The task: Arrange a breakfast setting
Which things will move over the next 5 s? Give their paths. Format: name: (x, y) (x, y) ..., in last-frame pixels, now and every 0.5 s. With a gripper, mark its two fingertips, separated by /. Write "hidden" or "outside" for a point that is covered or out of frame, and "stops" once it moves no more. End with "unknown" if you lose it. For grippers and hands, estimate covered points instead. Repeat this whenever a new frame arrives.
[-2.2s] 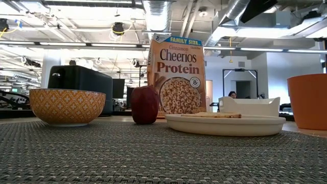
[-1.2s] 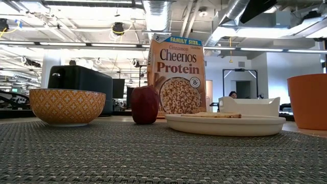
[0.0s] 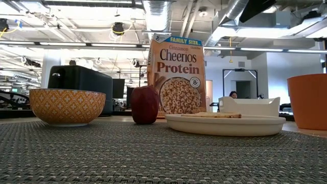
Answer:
robot's right gripper: (260, 4)/(242, 22) (260, 4)/(242, 22) outside/(232, 5) outside outside outside outside outside outside outside outside

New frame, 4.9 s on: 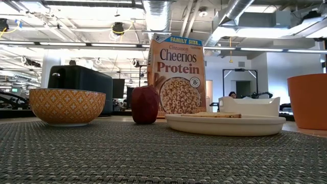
blue-handled utensil: hidden hidden hidden hidden (30, 49) (28, 64) (25, 89) (21, 113) (21, 116) (21, 119) (21, 121)
robot's left gripper: outside outside outside outside (65, 38)/(65, 38) (52, 78)/(52, 78) (44, 107)/(44, 107) (42, 118)/(42, 118) (38, 123)/(42, 122) (36, 125)/(43, 122) (37, 115)/(43, 113)

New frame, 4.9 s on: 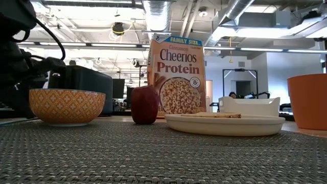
robot's left gripper: (36, 119)/(43, 116) (53, 103)/(57, 100) (73, 102)/(74, 102) (70, 109)/(70, 109) (65, 114)/(65, 114) (64, 114)/(64, 114) (66, 110)/(66, 110) (71, 79)/(71, 79) (102, 5)/(102, 5) outside outside

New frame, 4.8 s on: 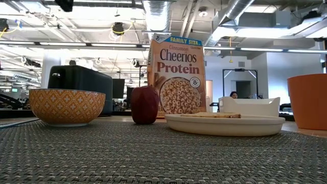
robot's left gripper: outside (80, 6)/(80, 6) (86, 4)/(86, 4) (87, 11)/(87, 11) (84, 24)/(84, 24) (85, 41)/(85, 41) (84, 44)/(84, 44) stops
robot's right gripper: outside outside outside (271, 10)/(270, 12) (264, 33)/(262, 34) (258, 44)/(257, 46) (258, 47)/(257, 48) stops

